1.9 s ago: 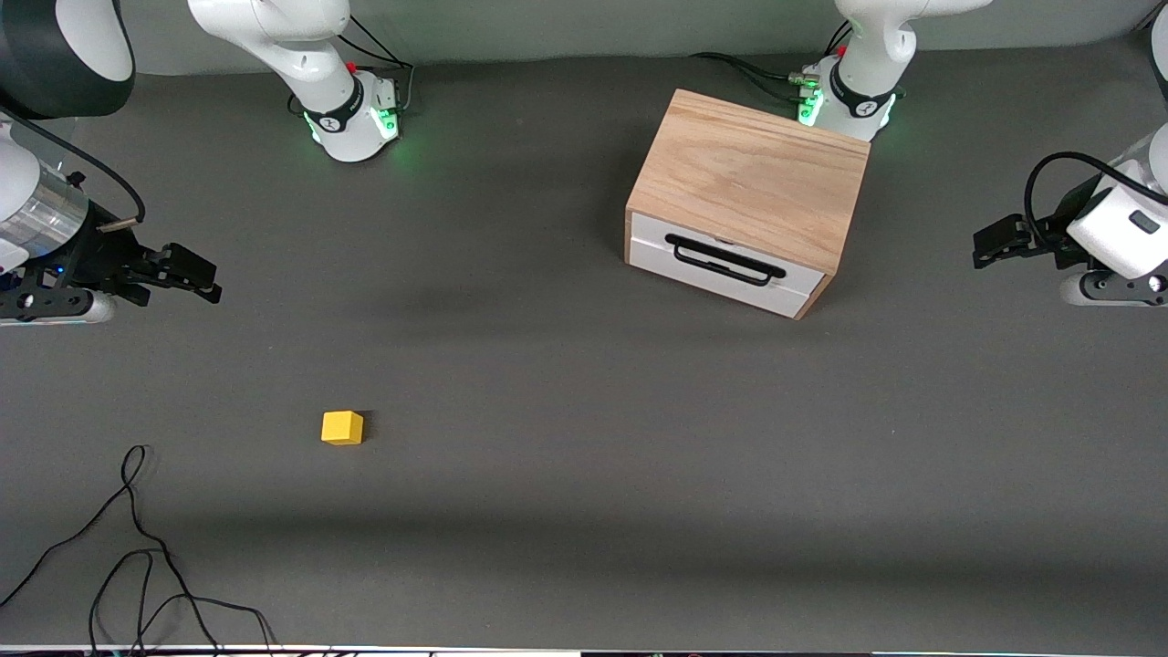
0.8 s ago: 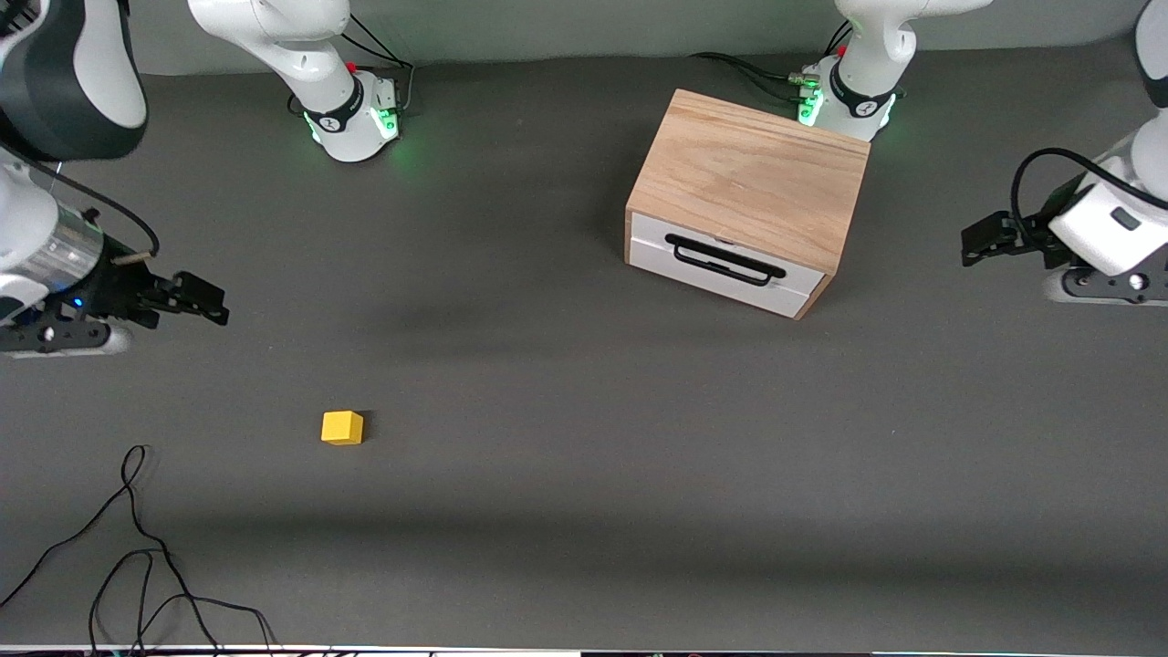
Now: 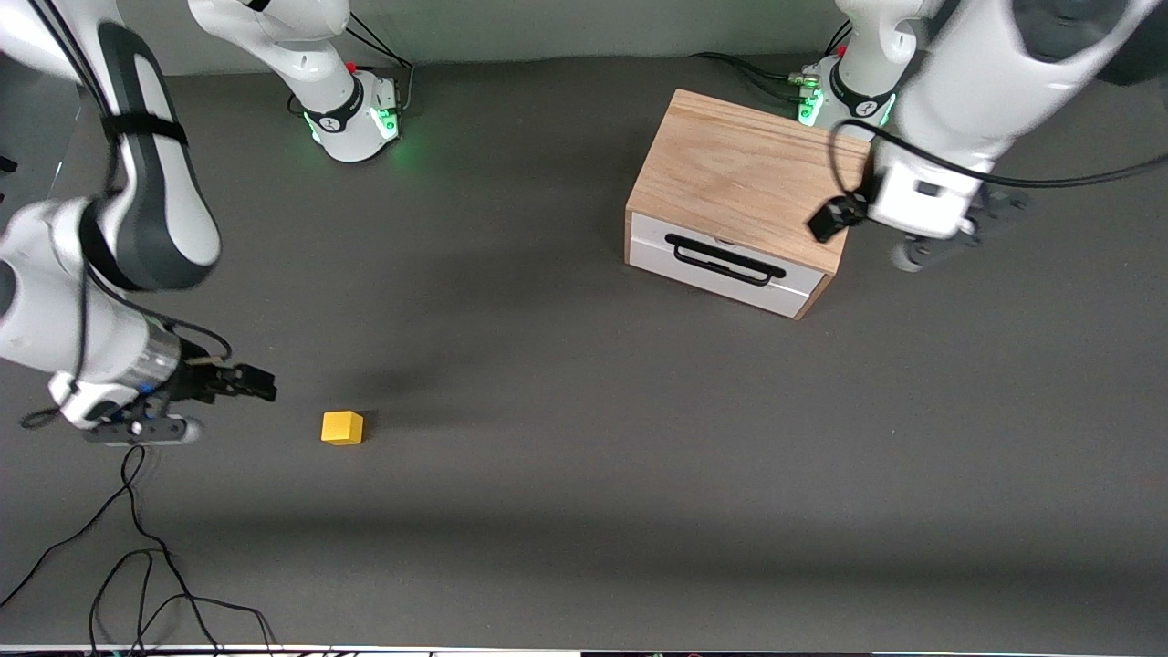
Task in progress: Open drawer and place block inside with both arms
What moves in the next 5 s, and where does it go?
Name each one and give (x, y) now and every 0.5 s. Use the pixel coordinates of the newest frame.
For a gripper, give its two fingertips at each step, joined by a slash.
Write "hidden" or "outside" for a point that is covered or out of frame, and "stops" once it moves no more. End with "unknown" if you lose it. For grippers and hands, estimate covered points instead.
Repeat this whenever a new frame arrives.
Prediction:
white-fronted wooden drawer: (734, 230) (734, 230) (734, 230) (734, 230) (734, 230) (734, 230) (734, 230) (734, 230) (732, 234) (729, 243) (725, 257)
robot's left gripper: (822, 236)/(886, 205) (735, 224)/(778, 174) (718, 247)/(748, 191) (702, 279)/(728, 228) (697, 291)/(723, 243) (695, 295)/(724, 250) (695, 306)/(723, 262) (699, 312)/(726, 268) (699, 321)/(726, 276) (693, 341)/(719, 296) (685, 360)/(711, 315)
robot's right gripper: (215, 397)/(271, 395) (265, 432)/(314, 431) (291, 440)/(338, 438) (318, 439)/(363, 436) (320, 436)/(365, 433) (321, 436)/(366, 434) (321, 436)/(366, 434) (322, 436)/(366, 434) stops

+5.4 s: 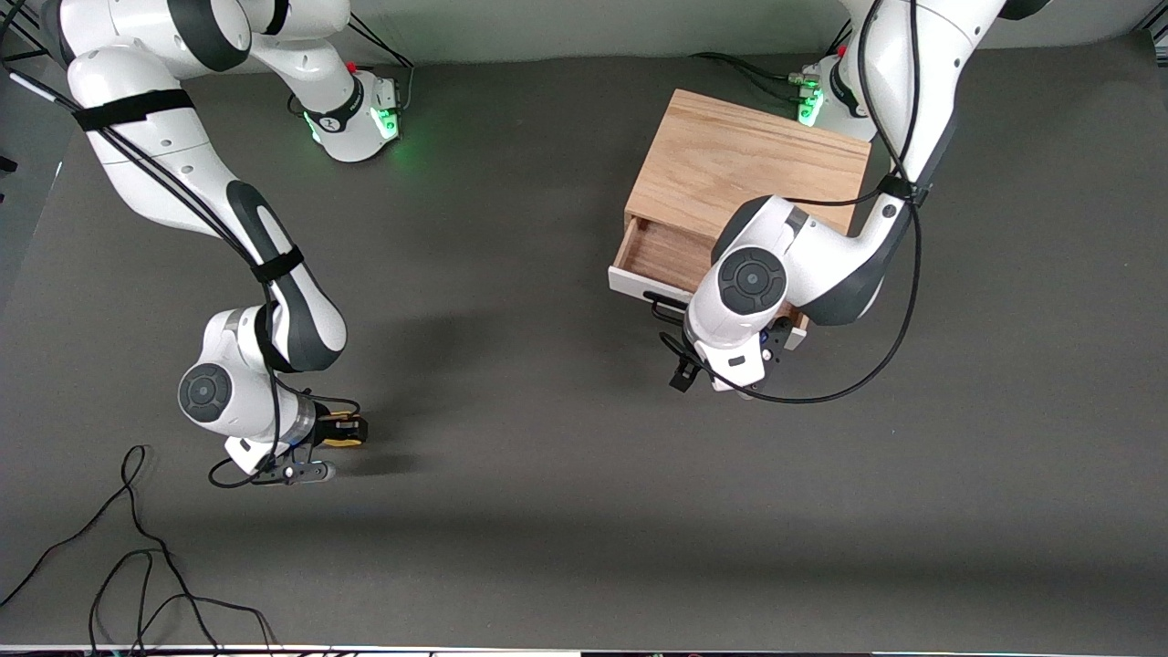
yellow block: (341, 429) (341, 434) (316, 423) (319, 383) (454, 321) (624, 274) (667, 278) stops
white-fronted wooden drawer: (721, 268) (716, 283) (712, 296) stops
robot's left gripper: (681, 375)/(705, 330) (676, 394)/(699, 348) (672, 430)/(695, 382) (762, 388)/(802, 340) (924, 300)/(995, 277) (956, 263)/(1033, 258) (972, 254)/(1048, 253) (989, 258)/(1065, 259) (981, 257)/(1058, 260) (980, 257)/(1058, 261) (968, 257)/(1045, 263)
robot's right gripper: (334, 439)/(361, 437) (335, 443)/(364, 441) (307, 438)/(339, 436) (295, 395)/(331, 395) (434, 335)/(471, 343) (615, 281)/(651, 286) (656, 283)/(689, 289) (660, 282)/(690, 289) (658, 281)/(688, 288) (657, 282)/(688, 290) (651, 276)/(701, 288)

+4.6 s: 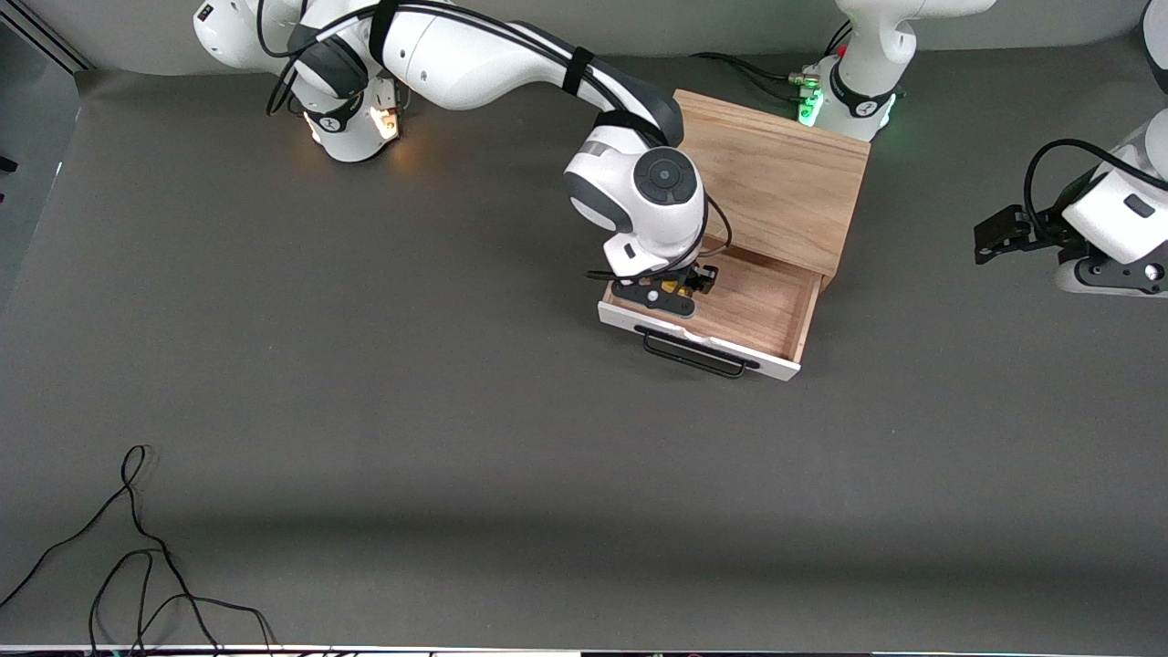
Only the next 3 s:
robot's right gripper: (655, 283)/(689, 292) (653, 276)/(703, 289) (625, 269)/(683, 285) (440, 305)/(499, 328) (232, 306)/(294, 319) (159, 308)/(217, 322) (137, 326)/(196, 335)

